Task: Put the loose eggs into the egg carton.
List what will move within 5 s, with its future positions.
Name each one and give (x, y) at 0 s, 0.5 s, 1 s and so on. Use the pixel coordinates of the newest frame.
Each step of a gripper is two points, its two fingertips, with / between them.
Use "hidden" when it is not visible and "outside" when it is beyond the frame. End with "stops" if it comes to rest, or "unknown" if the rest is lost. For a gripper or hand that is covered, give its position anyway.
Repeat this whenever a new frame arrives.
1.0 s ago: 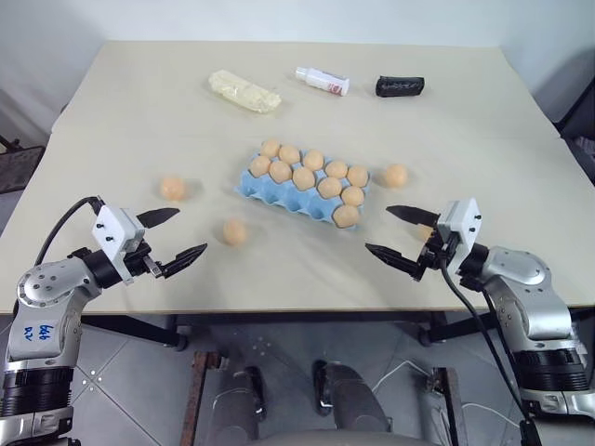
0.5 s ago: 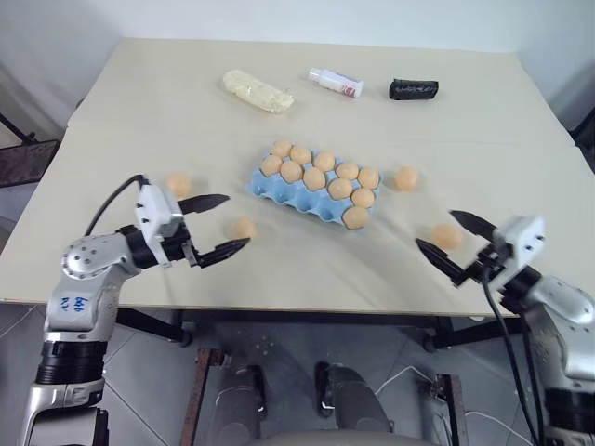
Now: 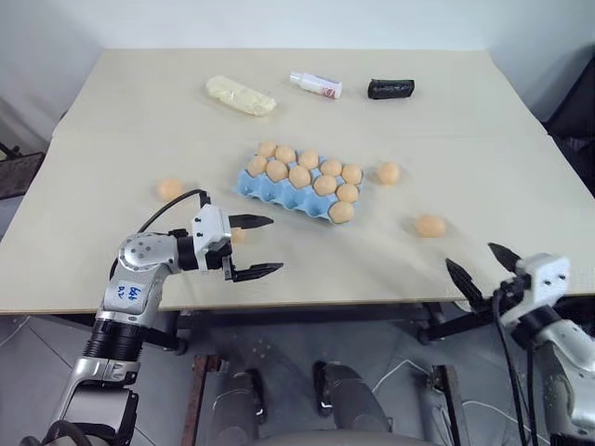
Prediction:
brown egg: (430, 226) (432, 223) (405, 207) (354, 206) (313, 204) (313, 204) (307, 203) stops
brown egg: (388, 173) (390, 172) (381, 170) (384, 169) hidden (387, 171) (377, 169) (379, 164) (368, 159) (324, 178) (281, 197)
brown egg: (233, 232) (232, 231) (224, 231) (225, 232) (226, 232) (223, 233) (218, 234) (214, 235) stops
brown egg: (170, 190) (168, 191) (159, 192) (159, 192) (161, 191) (165, 190) (157, 193) (152, 194) stops
left gripper: (274, 221)/(284, 265) (278, 227)/(287, 270) (260, 228)/(275, 268) (239, 227)/(258, 264) (223, 224)/(245, 260) (255, 209)/(276, 247) (253, 211)/(274, 249) (241, 210)/(265, 247) (222, 207)/(251, 241) (200, 212)/(230, 243) (178, 218)/(210, 245)
right gripper: (488, 243)/(445, 258) (444, 209)/(412, 225) (394, 194)/(380, 206) (355, 182)/(335, 204) (339, 171)/(312, 201) (438, 207)/(401, 227) (418, 163)/(383, 179) (402, 156)/(374, 169) (381, 151)/(358, 163) (340, 162)/(319, 185) (300, 174)/(280, 207)

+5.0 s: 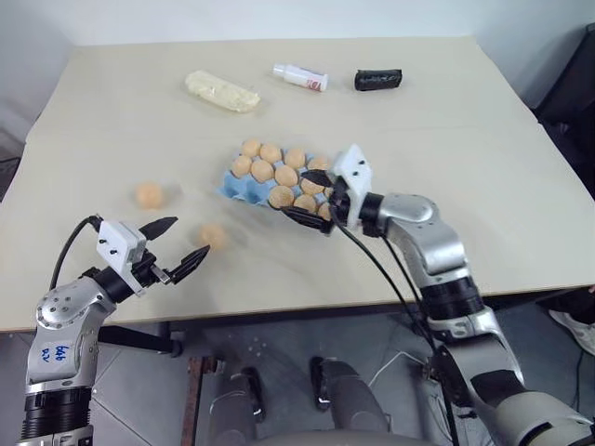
brown egg: (305, 205) (311, 205) (311, 205) (313, 205) (321, 206) (324, 206) (322, 206) stops
brown egg: (281, 197) (288, 196) (288, 196) (289, 196) (298, 197) (301, 198) (299, 198) stops
brown egg: (214, 236) (220, 234) (219, 234) (230, 224) (262, 199) (275, 189) (273, 189) stops
brown egg: (150, 195) (160, 192) (159, 192) (161, 191) (170, 189) (172, 188) (171, 188) (169, 188) (175, 184) (214, 166) (247, 178)
left gripper: (178, 218)/(210, 245) (191, 221)/(221, 248) (209, 217)/(236, 240) (229, 207)/(253, 224) (261, 171)/(288, 193) (254, 163)/(282, 187) (213, 169)/(244, 186) (173, 174)/(207, 185) (163, 174)/(201, 181) (206, 155)/(234, 165) (234, 167)/(253, 186)
right gripper: (300, 174)/(280, 207) (329, 199)/(312, 238) (348, 212)/(333, 255) (353, 209)/(334, 250) (356, 204)/(335, 245) (354, 202)/(333, 242) (347, 202)/(328, 242) (340, 202)/(322, 242) (340, 201)/(321, 240) (342, 200)/(322, 239) (346, 197)/(324, 236)

